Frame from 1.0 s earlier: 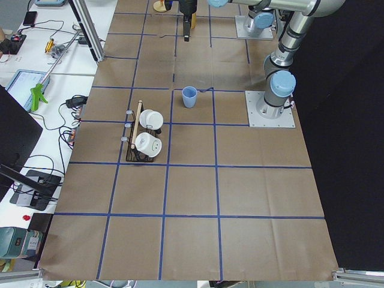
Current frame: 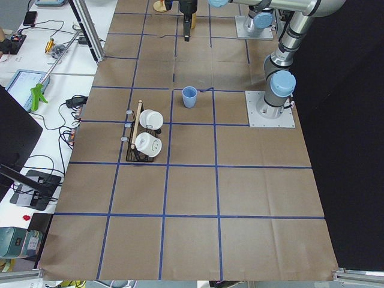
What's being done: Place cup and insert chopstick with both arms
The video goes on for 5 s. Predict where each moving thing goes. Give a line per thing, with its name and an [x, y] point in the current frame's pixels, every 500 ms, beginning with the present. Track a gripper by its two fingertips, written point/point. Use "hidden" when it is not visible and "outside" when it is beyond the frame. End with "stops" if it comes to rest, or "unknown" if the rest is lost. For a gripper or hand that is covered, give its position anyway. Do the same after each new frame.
light blue cup: [190, 97] [190, 97] [190, 97] [190, 97] [190, 97] [186, 83] [181, 66] [178, 56] stops
right gripper: [187, 41]/[187, 39] [186, 61]/[186, 58] [186, 81]/[186, 78] [187, 91]/[187, 87] [188, 93]/[188, 90] [185, 78]/[185, 76] [181, 61]/[181, 60] [178, 50]/[178, 49] [177, 48]/[177, 47] [176, 49]/[176, 47] [180, 47]/[180, 45]

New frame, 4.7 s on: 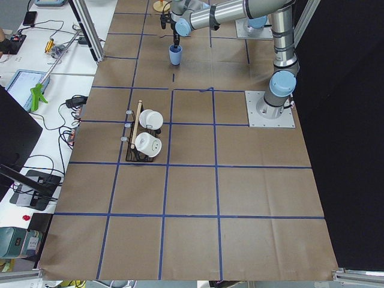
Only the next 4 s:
pink chopstick: hidden hidden [164, 8] [160, 27] [165, 36] [167, 40] [168, 44] [168, 47] [169, 47]
right gripper: [176, 49]/[176, 47] [183, 46]/[183, 44] [190, 42]/[190, 40] [192, 44]/[192, 42] stops
left gripper: outside outside outside [149, 16]/[149, 14] [153, 25]/[153, 23] outside outside outside outside

